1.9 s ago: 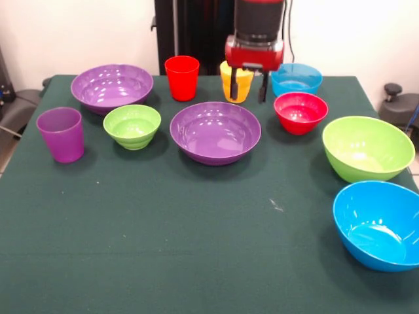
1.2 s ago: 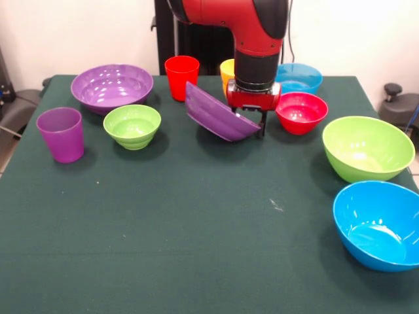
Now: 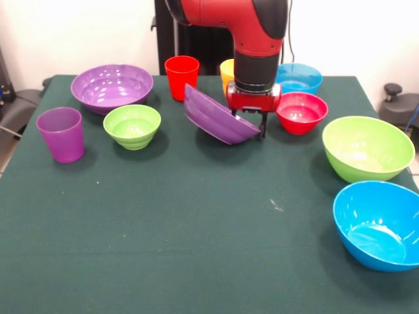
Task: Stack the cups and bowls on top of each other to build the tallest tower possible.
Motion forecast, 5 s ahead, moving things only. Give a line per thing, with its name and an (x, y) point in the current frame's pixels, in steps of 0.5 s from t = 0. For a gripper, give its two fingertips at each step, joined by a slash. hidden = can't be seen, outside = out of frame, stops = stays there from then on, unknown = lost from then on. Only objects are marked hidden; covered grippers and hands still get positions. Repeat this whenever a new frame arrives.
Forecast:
wide purple bowl: (219, 118) (205, 133) (205, 133) (206, 133) (211, 133) (212, 133) (212, 133) (212, 133) (212, 133) (215, 134) (221, 137)
gripper: (260, 138)/(240, 136) (259, 142)/(238, 140) (264, 140)/(242, 139) (268, 145)/(246, 144) (271, 150)/(248, 149) (267, 150)/(245, 149) (245, 138)/(222, 137) (237, 142)/(215, 140) (240, 144)/(219, 143) (247, 144)/(226, 144) (251, 148)/(230, 148)

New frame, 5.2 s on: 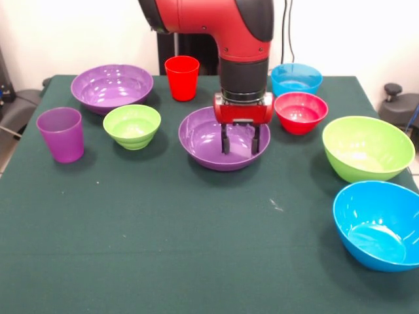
wide purple bowl: (224, 138) (241, 147) (246, 163) (243, 177) (232, 186) (221, 192) (218, 194) stops
gripper: (254, 153)/(232, 153) (261, 172)/(239, 172) (260, 193)/(237, 192) (257, 210)/(233, 209) (242, 216)/(218, 215) (224, 220)/(199, 218) (221, 224)/(196, 222) (222, 224)/(196, 221) (211, 220)/(211, 220) (213, 206)/(213, 206) (211, 150)/(211, 150)

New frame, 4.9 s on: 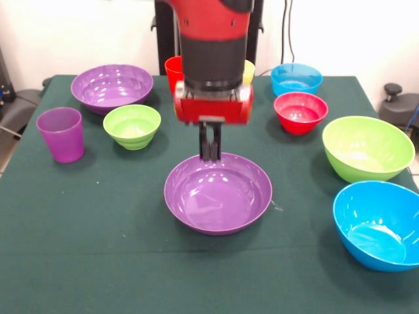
small green bowl: (132, 126) (132, 126) (132, 126) (132, 126) (132, 126) (132, 126) (132, 126) (144, 124) (149, 126) stops
gripper: (211, 152)/(211, 152) (212, 100)/(212, 100) (199, 80)/(199, 80) (183, 80)/(156, 76) (166, 76)/(141, 72) (149, 91)/(127, 87) (155, 122)/(135, 119) (168, 128)/(149, 126) (168, 127)/(147, 125) stops

